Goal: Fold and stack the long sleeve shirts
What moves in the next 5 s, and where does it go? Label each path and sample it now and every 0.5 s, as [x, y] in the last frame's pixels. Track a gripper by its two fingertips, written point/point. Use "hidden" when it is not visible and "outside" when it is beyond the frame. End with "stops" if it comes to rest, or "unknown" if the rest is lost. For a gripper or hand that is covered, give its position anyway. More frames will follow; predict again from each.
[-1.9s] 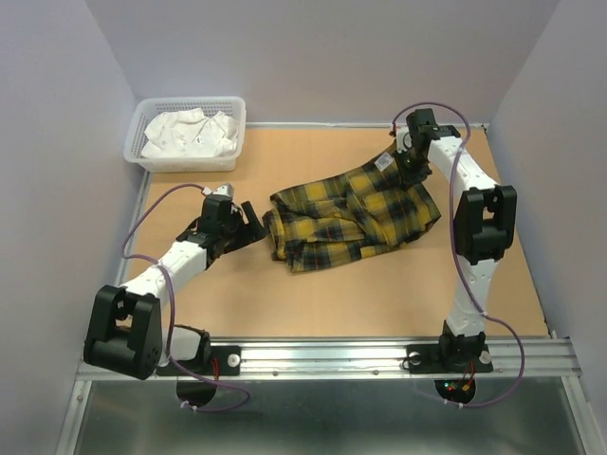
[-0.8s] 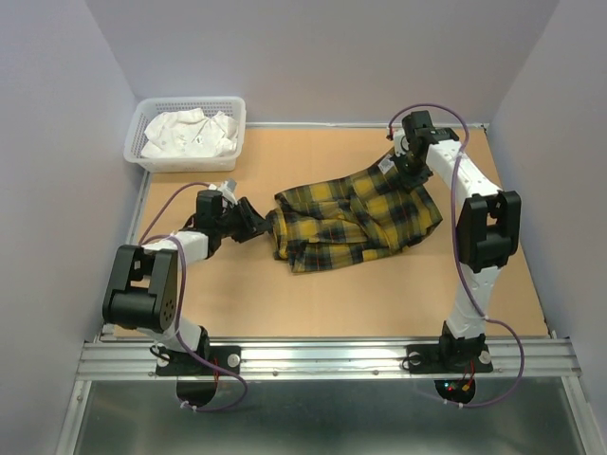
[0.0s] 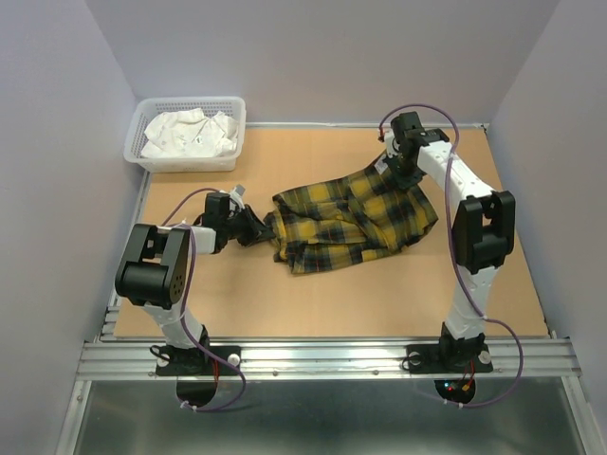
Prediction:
yellow and black plaid shirt: [352, 217] [343, 218] [327, 217] [318, 219] [313, 220] [315, 224] [315, 221] [311, 220] stops
robot's left gripper: [273, 235]/[274, 234] [280, 236]/[280, 236] [286, 241]/[286, 241] [286, 241]/[286, 241] [288, 242]/[288, 242] [278, 242]/[281, 240] [255, 240]/[270, 228] [278, 190]/[290, 181] [269, 212]/[280, 204] [260, 205]/[280, 193] [290, 223]/[309, 219]
robot's right gripper: [405, 188]/[408, 187] [391, 175]/[393, 173] [343, 186]/[345, 183] [319, 213]/[321, 210] [301, 220]/[313, 210] [284, 205]/[307, 192] [325, 218]/[334, 217] [319, 238]/[323, 238] [307, 267]/[310, 267] [316, 234]/[327, 235] [338, 221]/[345, 224]

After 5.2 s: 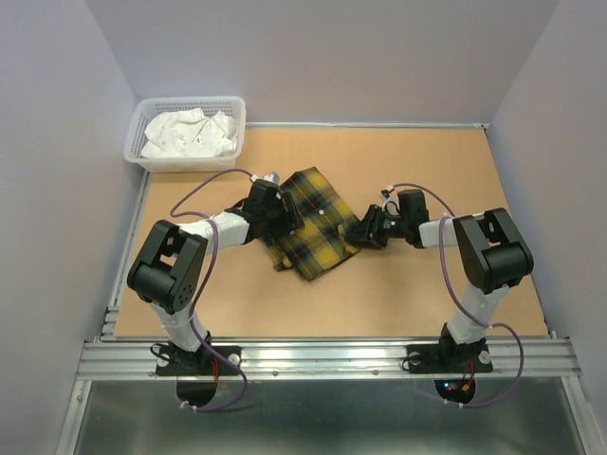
yellow and black plaid shirt: [309, 224] [312, 219] [314, 219] [319, 220] [322, 220] [324, 221] [323, 222] [316, 224] [313, 225] [317, 225] [320, 224]
robot's left gripper: [285, 230]/[303, 224] [286, 210]/[308, 206] [286, 225]/[299, 223] [288, 246]/[293, 244] [287, 243]/[292, 241] [286, 242]/[292, 241] [287, 242]/[293, 240] [271, 222]/[283, 217] [268, 205]/[289, 200] [279, 257]/[287, 255] [280, 254]/[288, 252]
robot's right gripper: [346, 239]/[351, 243] [329, 264]/[335, 267] [312, 217]/[320, 219] [334, 242]/[340, 245] [328, 180]/[335, 182] [330, 197]/[336, 203] [355, 187]/[361, 195] [361, 214]/[367, 221] [348, 200]/[355, 205] [344, 220]/[350, 225] [361, 189]/[366, 193]

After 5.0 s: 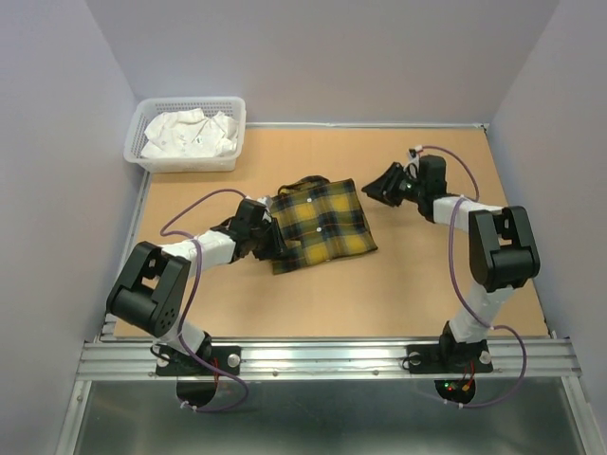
robot's left gripper: [280, 254]/[288, 252] [277, 247]/[286, 245] [268, 239]/[286, 237] [323, 219]/[348, 241] [333, 245]/[347, 266] [344, 248]/[347, 253] [341, 252]/[341, 252] [340, 251]/[340, 251] [340, 251]/[340, 251] [333, 236]/[351, 252] [243, 196]/[276, 199]
robot's right gripper: [361, 188]/[366, 193] [333, 182]/[339, 187] [367, 177]/[374, 183] [390, 159]/[414, 170] [393, 198]/[416, 214] [390, 205]/[411, 222] [376, 214]/[394, 233] [350, 217]/[361, 237] [326, 223]/[334, 234] [332, 234]/[332, 235] [349, 224]/[350, 224]

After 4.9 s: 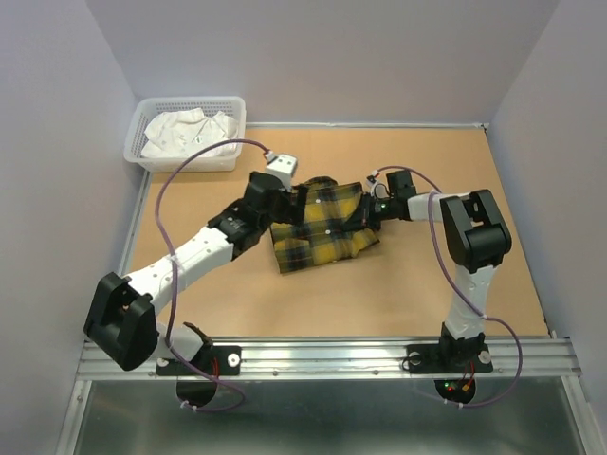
yellow and black plaid shirt: [322, 225] [364, 193] [441, 154] [469, 166] [443, 190] [433, 194] [427, 195] [422, 195] stops
robot's left gripper: [270, 197]/[301, 206] [206, 207]/[238, 201] [200, 211]/[232, 203] stops
robot's right gripper: [343, 229]/[344, 230] [380, 199]/[382, 198] [461, 138]/[463, 138] [461, 159]/[463, 158] [410, 210]/[412, 206] [363, 210]/[379, 198] [401, 168]/[411, 168] [374, 192]/[383, 192] [411, 157]/[428, 161] [430, 207]/[444, 215] [436, 214]/[452, 240]

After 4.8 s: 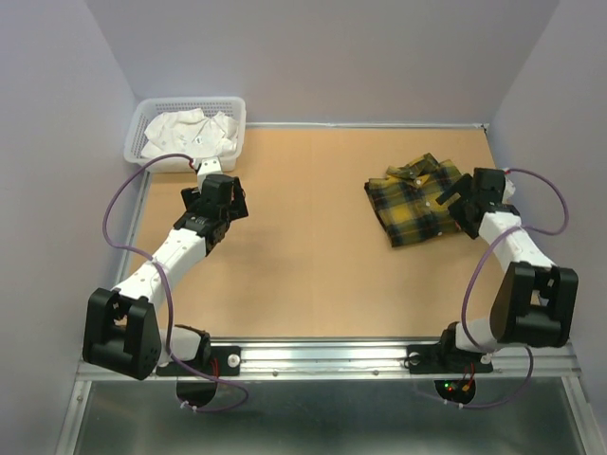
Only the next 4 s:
yellow and black plaid shirt: [420, 201] [424, 197] [427, 192] [432, 182] [444, 156] [443, 152] stops
robot's left gripper: [203, 211]/[235, 204] [202, 211]/[235, 203] [202, 210]/[234, 202] [201, 207]/[233, 199] [200, 208]/[233, 199] [201, 208]/[234, 198] [174, 210]/[208, 194] [139, 256]/[173, 236] [129, 275]/[165, 259]
robot's right gripper: [441, 202]/[462, 225] [430, 217]/[437, 242] [432, 222]/[432, 232] [438, 208]/[437, 209] [443, 177]/[442, 179] [445, 167]/[438, 193] [458, 186]/[475, 212] [494, 208]/[525, 232] [489, 225]/[524, 243]

